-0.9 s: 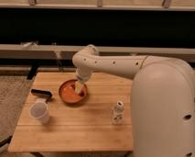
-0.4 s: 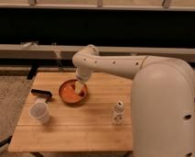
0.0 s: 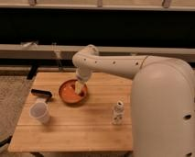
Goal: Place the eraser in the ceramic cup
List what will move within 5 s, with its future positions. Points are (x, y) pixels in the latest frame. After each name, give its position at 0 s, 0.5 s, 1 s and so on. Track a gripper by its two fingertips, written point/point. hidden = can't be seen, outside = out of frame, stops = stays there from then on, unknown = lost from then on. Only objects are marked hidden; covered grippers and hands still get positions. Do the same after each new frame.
black eraser: (42, 93) (42, 93) (42, 93) (42, 93) (42, 93) (42, 93) (42, 93) (42, 93) (42, 92) (42, 91) (41, 87)
robot's right gripper: (77, 93)/(86, 77) (77, 93)/(86, 77) (77, 93)/(86, 77) (77, 93)/(86, 77) (75, 93)/(84, 77) (58, 94)/(65, 77) (42, 101)/(47, 84) (36, 103)/(40, 86) (35, 100)/(37, 88) (36, 95)/(36, 93) (36, 88)/(36, 87)

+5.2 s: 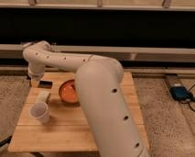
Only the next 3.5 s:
black eraser: (41, 84) (36, 88) (33, 96) (30, 104) (28, 110) (32, 111) (37, 112) (41, 112)
robot's right gripper: (34, 85)/(35, 84) (29, 88)/(29, 87) (21, 101)/(20, 100) (19, 108)/(19, 107) (19, 116)/(18, 107) (21, 121)/(17, 101) (22, 121)/(19, 99) (26, 115)/(25, 94)

